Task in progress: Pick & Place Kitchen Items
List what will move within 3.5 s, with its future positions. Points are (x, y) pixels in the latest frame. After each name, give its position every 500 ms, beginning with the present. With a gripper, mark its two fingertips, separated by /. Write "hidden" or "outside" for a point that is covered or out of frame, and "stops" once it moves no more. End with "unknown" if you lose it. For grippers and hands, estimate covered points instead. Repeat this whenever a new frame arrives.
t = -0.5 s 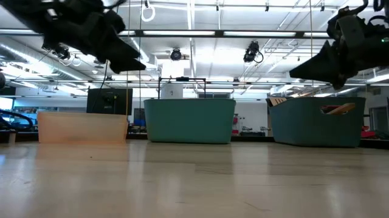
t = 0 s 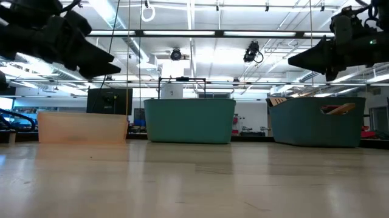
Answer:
robot's left gripper: (121, 71)/(115, 61) (111, 80)/(102, 71) (102, 66)/(86, 53) stops
robot's right gripper: (287, 62)/(287, 63) (286, 68)/(286, 69) (292, 49)/(292, 50) (304, 45)/(305, 46) (301, 57)/(301, 58) stops

